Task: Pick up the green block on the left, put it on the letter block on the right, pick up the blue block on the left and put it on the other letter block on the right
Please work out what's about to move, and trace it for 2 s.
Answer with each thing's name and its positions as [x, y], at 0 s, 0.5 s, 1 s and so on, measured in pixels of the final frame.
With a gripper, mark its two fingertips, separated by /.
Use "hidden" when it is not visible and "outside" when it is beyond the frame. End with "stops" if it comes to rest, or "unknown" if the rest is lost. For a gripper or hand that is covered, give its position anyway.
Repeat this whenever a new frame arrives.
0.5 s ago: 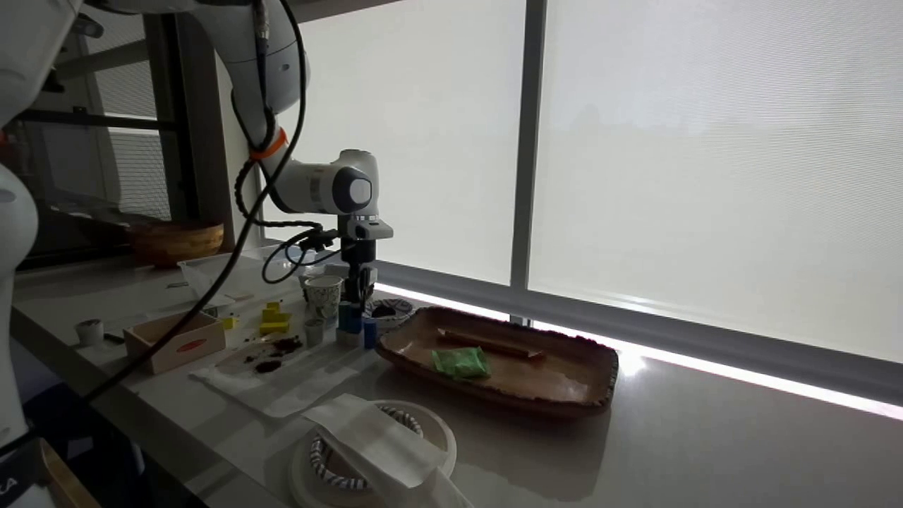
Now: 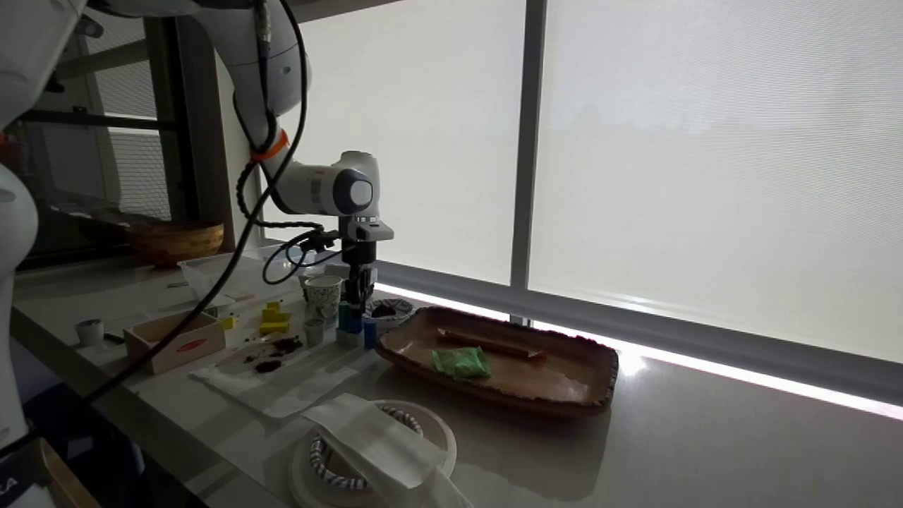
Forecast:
gripper: [358, 318]/[361, 313] [360, 315]/[367, 305] [360, 299]/[367, 287] [348, 281]/[341, 274] [339, 263]/[316, 258]

